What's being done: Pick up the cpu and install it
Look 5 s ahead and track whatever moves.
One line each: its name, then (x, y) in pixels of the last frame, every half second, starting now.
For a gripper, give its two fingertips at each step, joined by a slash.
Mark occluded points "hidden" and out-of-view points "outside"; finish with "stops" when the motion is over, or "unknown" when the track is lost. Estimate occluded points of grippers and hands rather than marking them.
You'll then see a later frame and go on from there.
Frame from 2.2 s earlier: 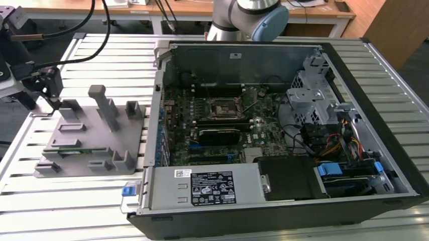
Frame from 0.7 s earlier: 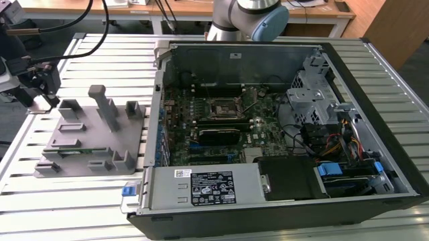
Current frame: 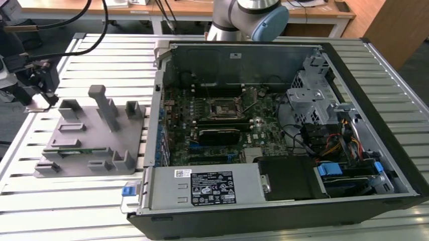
square silver CPU: (37, 102) (35, 100) (34, 98) (32, 97) (32, 96) (31, 94) (30, 93) (28, 92) (28, 90) (27, 89) (25, 88)
gripper: (56, 106)/(34, 106) (55, 104)/(33, 104) (53, 102)/(31, 102) (52, 101)/(30, 101) (51, 99)/(28, 99) (50, 98)/(27, 98) (49, 97)/(26, 97) (49, 96)/(25, 96) (48, 95)/(25, 95) stops

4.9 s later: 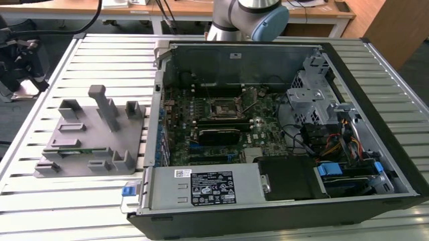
square silver CPU: (25, 88) (25, 87) (24, 86) (23, 84) (22, 84) (21, 83) (20, 83) (20, 82) (19, 80) stops
gripper: (46, 93)/(23, 93) (46, 92)/(22, 92) (45, 91)/(21, 91) (44, 89)/(20, 89) (43, 89)/(19, 89) (43, 88)/(19, 88) (42, 87)/(18, 87) (42, 87)/(17, 86) (41, 86)/(16, 85) stops

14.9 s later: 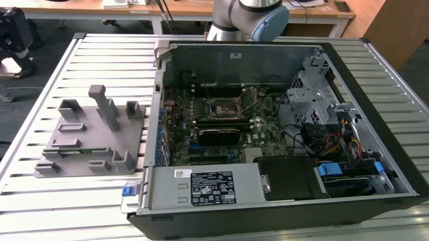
square silver CPU: (8, 66) (8, 65) (7, 64) (7, 64) (6, 63) (5, 63) (4, 61) (3, 58) (2, 55) (1, 53) (1, 52)
gripper: (31, 73)/(5, 72) (31, 72)/(4, 72) (30, 72)/(4, 71) (30, 71)/(4, 71) (29, 71)/(3, 70) (29, 70)/(3, 70) (28, 69)/(2, 69) (28, 69)/(2, 69) (25, 63)/outside (23, 60)/outside (22, 58)/outside

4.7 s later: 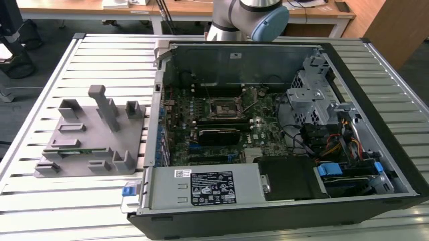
square silver CPU: (1, 52) (1, 51) (0, 49) (0, 47) (0, 46) (0, 45) (0, 45) stops
gripper: (23, 60)/outside (22, 58)/outside (22, 58)/outside (20, 55)/outside (20, 54)/outside (20, 54)/outside (20, 53)/outside (19, 52)/outside stops

